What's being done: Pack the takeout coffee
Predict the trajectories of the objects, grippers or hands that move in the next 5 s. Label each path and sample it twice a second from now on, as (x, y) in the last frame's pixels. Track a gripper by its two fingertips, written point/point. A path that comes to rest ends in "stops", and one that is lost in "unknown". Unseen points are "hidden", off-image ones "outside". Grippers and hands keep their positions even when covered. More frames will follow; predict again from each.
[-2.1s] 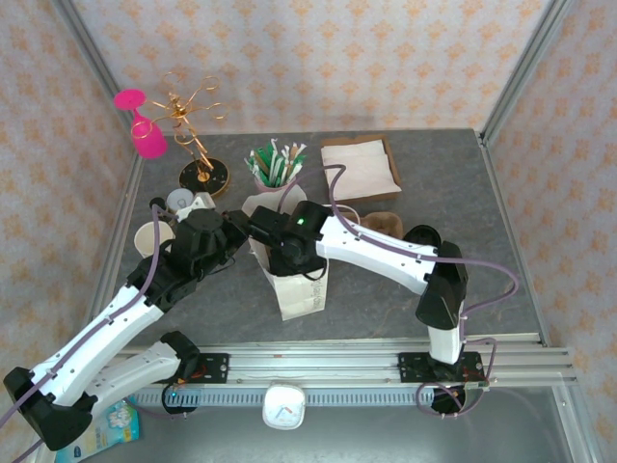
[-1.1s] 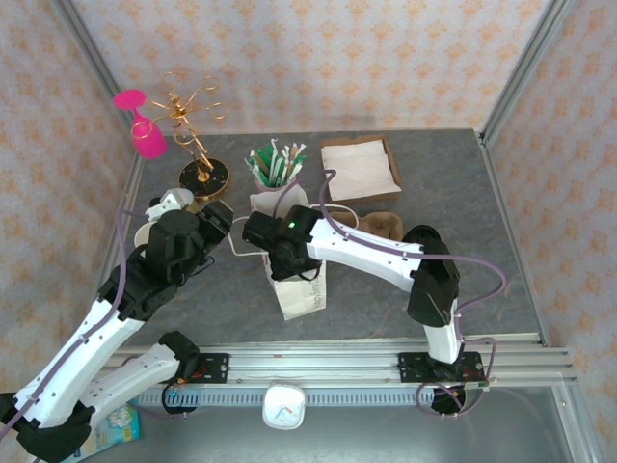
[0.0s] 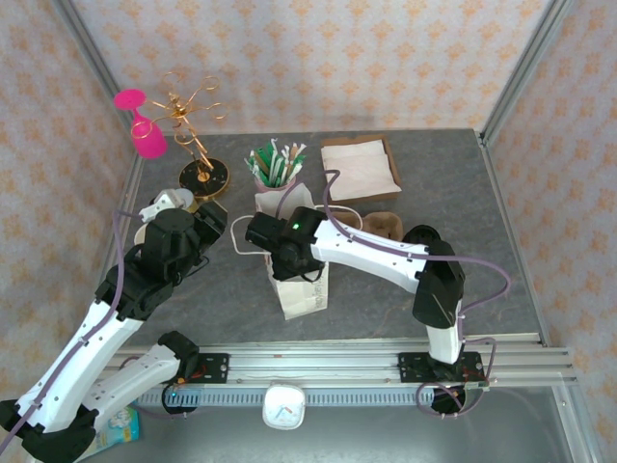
robot's left gripper: (208, 218)/(218, 207) (211, 219)/(222, 208) (214, 218)/(225, 208) (215, 219)/(226, 208) (216, 219)/(227, 209) (218, 218)/(229, 208) (221, 216)/(232, 207) (223, 215)/(234, 206) (225, 199)/(237, 190) (238, 183)/(251, 177) (239, 154)/(256, 149)
robot's right gripper: (284, 279)/(310, 272) (285, 278)/(315, 270) (284, 274)/(311, 268) (286, 272)/(308, 267) (285, 269)/(305, 264) (284, 267)/(305, 263) (283, 265)/(306, 261) (281, 256)/(302, 253) (284, 222)/(306, 222) (319, 166)/(342, 173) (317, 145)/(337, 149)

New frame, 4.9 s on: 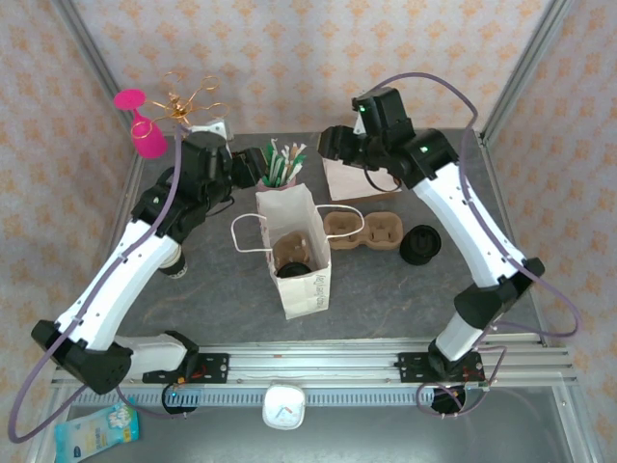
white wrapped straw: (285, 169) (285, 169) (285, 169) (285, 169) (285, 168) (287, 159) (288, 149) (295, 160) (302, 172) (302, 197) (299, 226)
robot's left gripper: (241, 160)/(258, 155) (227, 152)/(244, 147) (227, 158)/(244, 153) (225, 158)/(242, 153) (224, 159)/(241, 154) (223, 158)/(240, 153) (225, 157)/(240, 152) (228, 158)/(241, 154) (231, 171)/(244, 168) (229, 180)/(242, 177) (233, 180)/(246, 177)
robot's right gripper: (324, 145)/(345, 150) (296, 149)/(313, 150) (285, 145)/(297, 145) (284, 145)/(292, 146) (284, 145)/(289, 146) (285, 140)/(285, 140) (291, 113)/(291, 113) (311, 93)/(311, 93) (327, 121)/(327, 121) (307, 158)/(308, 158) (297, 157)/(317, 153)

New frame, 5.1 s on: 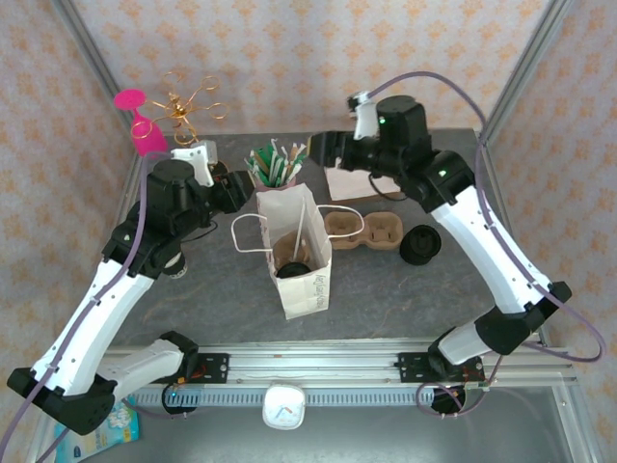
white paper napkin: (360, 170) (360, 170) (360, 170) (359, 170) (358, 171) (367, 169) (395, 151) (398, 142) (387, 148) (382, 151) (379, 143)
robot's left gripper: (237, 179)/(250, 176) (269, 166)/(283, 165) (276, 161)/(292, 162) (273, 158)/(290, 159) (270, 153)/(288, 155) (263, 140)/(288, 146) (311, 146)/(339, 161) (323, 184)/(353, 209) (330, 166)/(361, 192) (351, 163)/(368, 177) (356, 160)/(357, 160)
robot's right gripper: (310, 145)/(333, 144) (394, 161)/(414, 181) (385, 178)/(401, 199) (384, 183)/(394, 197) (386, 187)/(387, 190) (391, 158)/(391, 158) (415, 111)/(415, 111) (421, 101)/(421, 101) (403, 105)/(403, 105) (398, 107)/(398, 107) (402, 105)/(403, 109)

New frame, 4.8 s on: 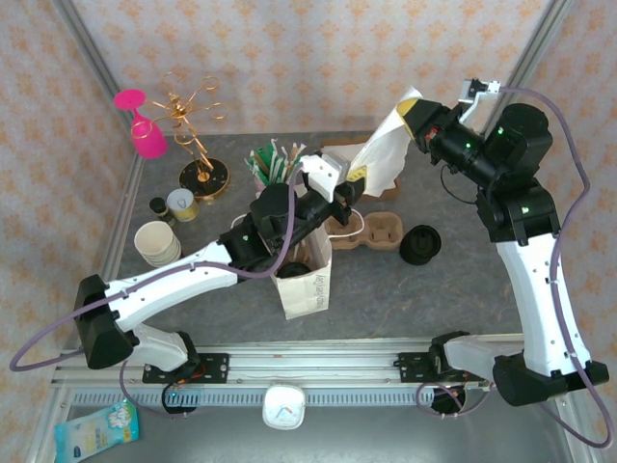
white paper napkin: (384, 150) (373, 133) (365, 132) (352, 145) (339, 158) (326, 171) (329, 172) (332, 172) (337, 164) (320, 153) (301, 172)
robot's left gripper: (359, 164)/(365, 168) (340, 144)/(341, 145) (316, 122)/(317, 123) (299, 116)/(301, 117) (317, 130)/(318, 131) (329, 136)/(330, 137) (332, 139)/(332, 140) (331, 139)/(332, 140) (302, 122)/(321, 140) (242, 145)/(269, 155) (264, 172)/(286, 176)
robot's right gripper: (399, 107)/(399, 107) (396, 111)/(405, 115) (383, 160)/(402, 142) (383, 174)/(404, 149) (366, 178)/(385, 146) (328, 186)/(344, 142) (340, 175)/(364, 129) (333, 164)/(341, 142) (342, 154)/(342, 154) (349, 149)/(349, 149) (313, 186)/(314, 186)

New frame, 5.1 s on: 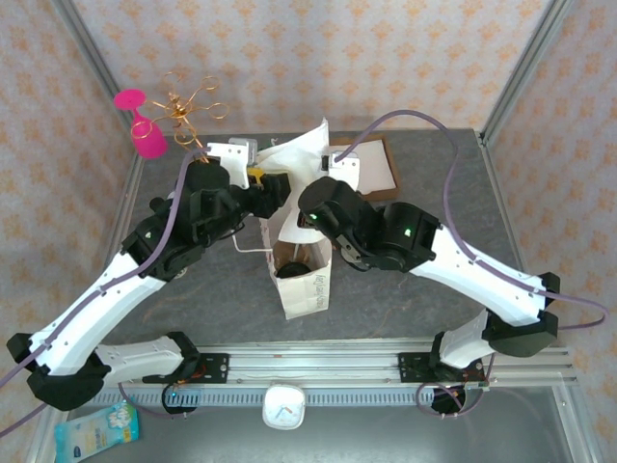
white paper napkin: (299, 179) (292, 205) (305, 207) (299, 215) (293, 223) (294, 224) (291, 234) (296, 241) (292, 239) stops
robot's left gripper: (264, 171)/(285, 173) (257, 177)/(278, 177) (262, 181)/(283, 181) (230, 182)/(253, 179) (230, 183)/(253, 180) (229, 182)/(252, 179) (226, 182)/(250, 179) (223, 186)/(246, 182) (214, 183)/(238, 178) (129, 193)/(162, 171) (142, 206)/(178, 190)
robot's right gripper: (314, 190)/(314, 190) (298, 211)/(299, 211) (309, 213)/(309, 213) (301, 223)/(301, 223) (283, 222)/(310, 217) (301, 187)/(330, 185) (293, 214)/(301, 212) (299, 242)/(312, 237) (291, 197)/(318, 193) (443, 161)/(479, 182) (455, 226)/(484, 246)

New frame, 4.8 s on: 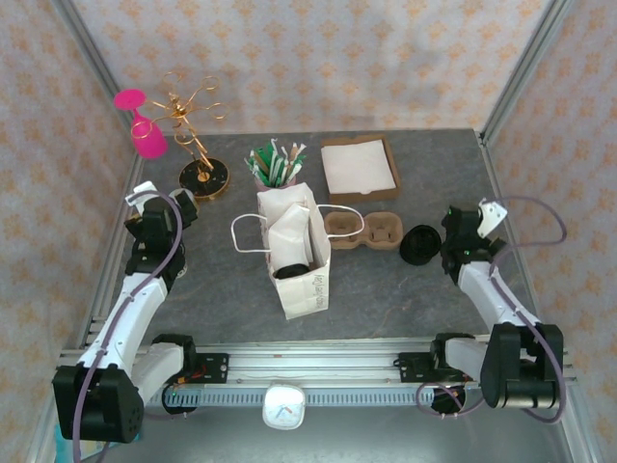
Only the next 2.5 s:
robot's left gripper: (140, 214)/(175, 196) (159, 191)/(195, 180) (197, 213)/(232, 209) (203, 214)/(238, 215) stops
robot's right gripper: (465, 214)/(494, 236) (442, 215)/(472, 232) (432, 209)/(463, 223) (422, 207)/(454, 217) stops

